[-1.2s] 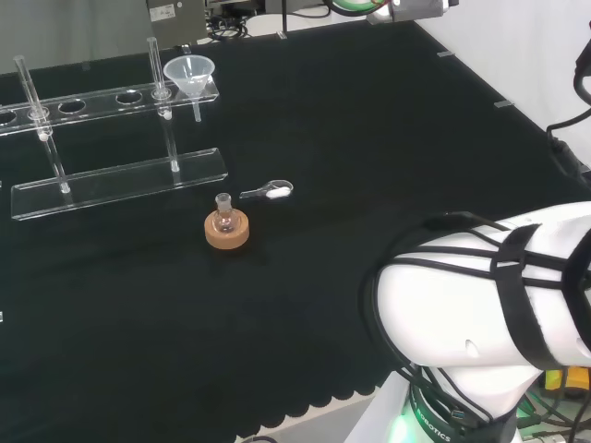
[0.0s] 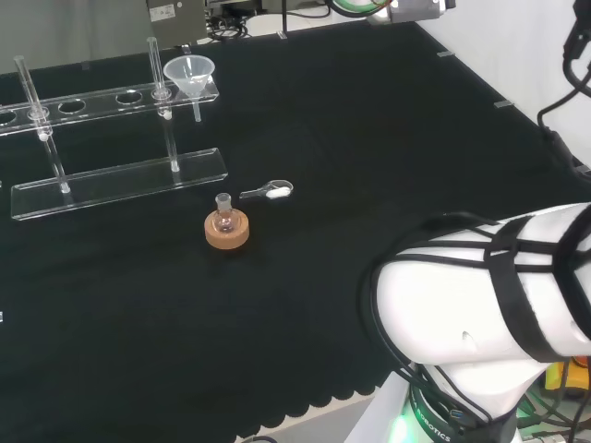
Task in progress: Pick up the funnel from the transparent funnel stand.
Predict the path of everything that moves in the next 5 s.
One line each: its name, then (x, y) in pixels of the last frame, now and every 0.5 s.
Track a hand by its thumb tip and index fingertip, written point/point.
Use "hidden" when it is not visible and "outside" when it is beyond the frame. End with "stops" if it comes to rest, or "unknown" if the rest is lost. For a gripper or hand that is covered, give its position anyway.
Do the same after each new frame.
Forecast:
white robot hand: outside outside outside (215, 18)/(231, 4) (193, 37)/(209, 15) (183, 53)/(201, 28) (174, 70)/(194, 42) (172, 79)/(192, 49) (172, 86)/(192, 55) (173, 94)/(192, 62) (178, 97)/(192, 68)

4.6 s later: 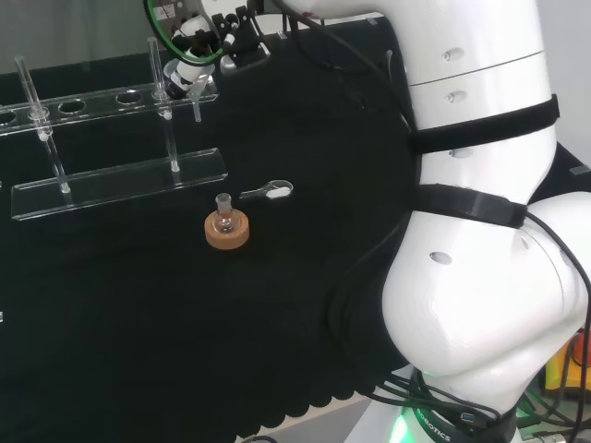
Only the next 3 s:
translucent plastic funnel: (190, 80) (190, 81) (191, 77) (190, 62) (191, 45) (193, 32) (195, 24)
white robot hand: (173, 95)/(192, 63) (180, 98)/(192, 69) (185, 94)/(193, 67) (186, 79)/(192, 53) (188, 64)/(194, 37) (192, 50)/(197, 24) (195, 42)/(199, 17)

